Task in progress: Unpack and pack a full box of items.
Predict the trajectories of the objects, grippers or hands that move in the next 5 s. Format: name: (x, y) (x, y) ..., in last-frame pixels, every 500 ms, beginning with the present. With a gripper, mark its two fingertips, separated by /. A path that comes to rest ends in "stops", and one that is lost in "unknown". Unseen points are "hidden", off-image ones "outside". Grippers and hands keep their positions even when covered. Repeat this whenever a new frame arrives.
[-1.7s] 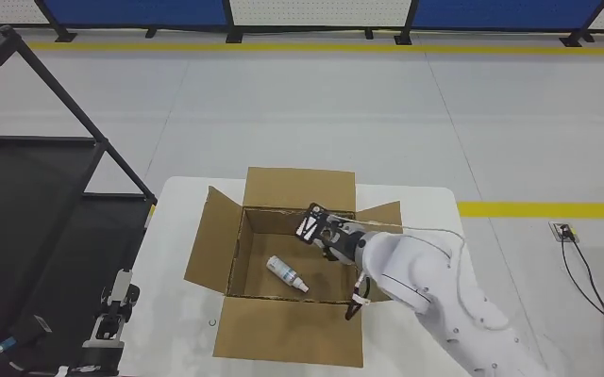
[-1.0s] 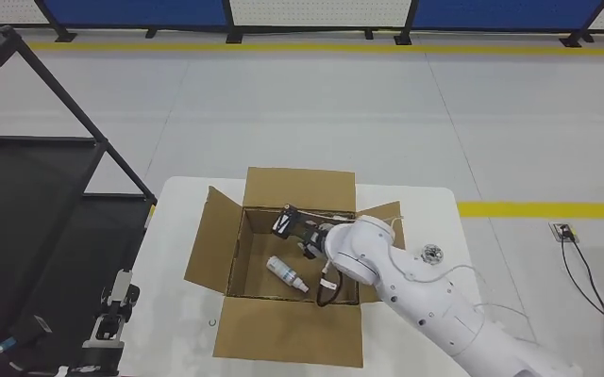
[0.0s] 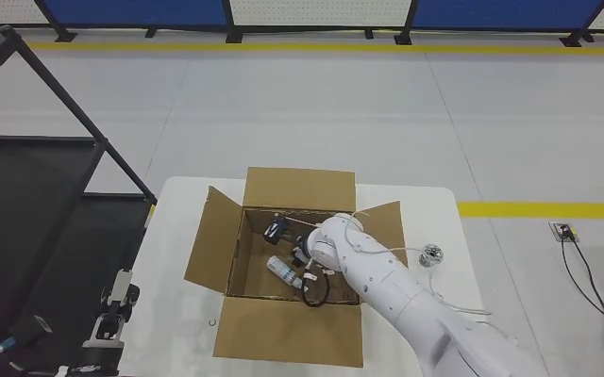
large metal coupling: (430, 255) (430, 255) (430, 255) hidden (430, 255) (430, 255) (437, 240) (444, 221) (386, 221) (327, 238) (317, 247)
robot's right gripper: (289, 262)/(301, 245) (277, 259)/(293, 234) (274, 249)/(297, 216) (377, 227)/(440, 205) (428, 253)/(485, 250) (417, 261)/(462, 256) (420, 254)/(443, 251) (434, 225)/(457, 224) (375, 220)/(401, 207) (308, 247)/(324, 228) (310, 264)/(322, 245)

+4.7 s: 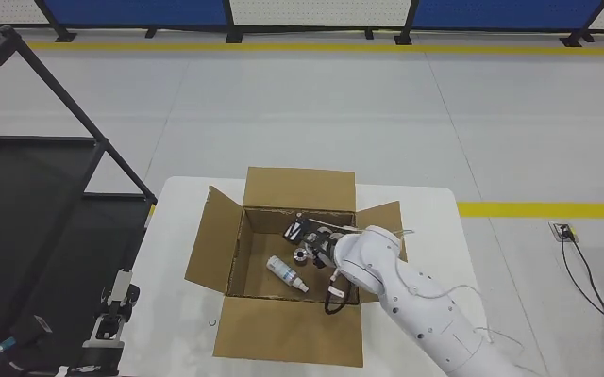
robot's left gripper: (122, 287)/(124, 272) (122, 287)/(125, 272) (122, 287)/(124, 272) (122, 287)/(124, 272) (122, 287)/(125, 272) (140, 277)/(159, 267) (182, 264)/(216, 263) (226, 270)/(269, 285) (249, 277)/(296, 296) (252, 279)/(299, 293) (253, 282)/(298, 292)
robot's right gripper: (310, 256)/(323, 236) (312, 267)/(324, 249) (311, 269)/(326, 245) (304, 272)/(330, 232) (301, 261)/(338, 217) (302, 257)/(337, 214) (349, 255)/(372, 214) (379, 238)/(392, 208) (411, 229)/(411, 229) (373, 245)/(372, 234) (351, 235)/(343, 227)

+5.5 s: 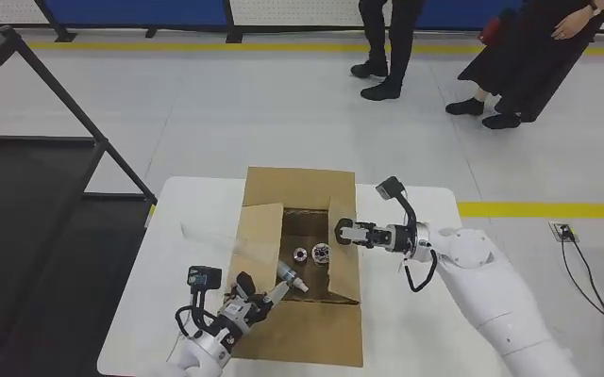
clear tape strip: (228, 242) (227, 241) (228, 242) (229, 242) (244, 248) (253, 252) stops
robot's left gripper: (245, 278)/(288, 285) (252, 279)/(294, 283) (256, 280)/(297, 283) (249, 273)/(291, 276) (185, 277)/(209, 268) (180, 279)/(199, 261) (161, 269)/(184, 241) (148, 274)/(195, 261) (171, 252)/(225, 263) (185, 246)/(237, 261) (178, 245)/(232, 253)
robot's right gripper: (342, 234)/(337, 231) (315, 227)/(322, 236) (309, 225)/(322, 234) (308, 219)/(317, 225) (310, 213)/(318, 216) (306, 218)/(315, 221) (297, 228)/(311, 225) (297, 229)/(310, 224) (297, 232)/(310, 227) stops

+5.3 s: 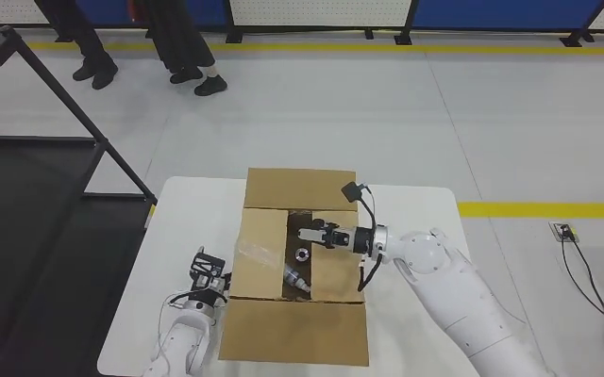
clear tape strip: (258, 254) (258, 253) (259, 253) (251, 250) (255, 252) (253, 254) (247, 255) (241, 256) (233, 256) (225, 255) (218, 254)
robot's left gripper: (196, 248)/(245, 264) (190, 243)/(240, 254) (200, 244)/(248, 260) (185, 239)/(238, 244) (188, 237)/(241, 243) (198, 237)/(236, 243) (211, 243)/(211, 243) (195, 247)/(195, 247) (175, 247)/(176, 247) (158, 241)/(159, 241) (145, 243)/(145, 242)
robot's right gripper: (300, 235)/(312, 230) (299, 236)/(312, 231) (298, 236)/(311, 230) (299, 236)/(312, 231) (299, 236)/(312, 231) (300, 237)/(312, 231) (293, 238)/(306, 233) (271, 244)/(286, 236) (258, 241)/(278, 238) stops

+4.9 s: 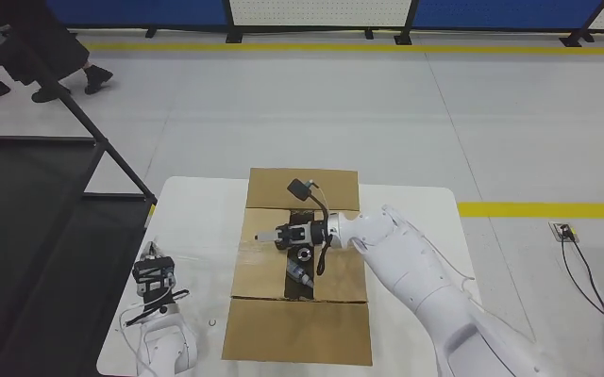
clear tape strip: (219, 254) (220, 254) (224, 254) (221, 256) (219, 259) (217, 261) (212, 264) (207, 266) (202, 267) (203, 269) (223, 267)
robot's left gripper: (147, 242)/(148, 242) (141, 246)/(163, 244) (134, 255)/(193, 259) (135, 266)/(194, 281) (123, 274)/(184, 292) (119, 272)/(180, 293) (100, 275)/(163, 296) (73, 277)/(141, 289) (64, 282)/(132, 293) (52, 286)/(120, 297) (38, 288)/(109, 296)
robot's right gripper: (257, 239)/(277, 239) (259, 237)/(279, 238) (261, 237)/(280, 237) (261, 236)/(281, 237) (257, 239)/(277, 239) (235, 257)/(255, 254) (230, 256)/(254, 257) stops

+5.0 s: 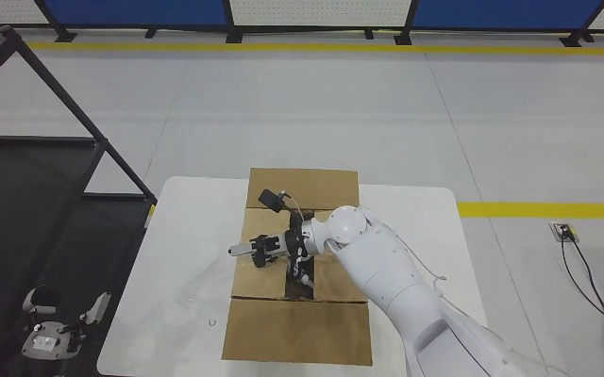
cardboard box: (300, 266) (300, 266) (300, 266) (300, 266) (300, 266) (300, 266) (300, 266) (300, 266) (300, 263) (301, 256) (301, 252)
clear tape strip: (223, 267) (223, 267) (226, 259) stops
robot's left gripper: (38, 288)/(109, 296) (118, 282)/(177, 300) (164, 255)/(215, 272) (133, 241)/(192, 245) (142, 253)/(199, 254) (130, 250)/(190, 254) (165, 270)/(212, 302) (200, 284)/(232, 335) (213, 288)/(242, 347) (198, 256)/(244, 293) (185, 243)/(241, 262)
robot's right gripper: (230, 252)/(257, 257) (230, 246)/(254, 248) (240, 241)/(261, 242) (245, 239)/(265, 241) (248, 240)/(267, 242) (272, 211)/(285, 218) (293, 194)/(303, 206) (349, 158)/(353, 179) (361, 157)/(370, 182) (349, 167)/(356, 192) (347, 170)/(350, 188)

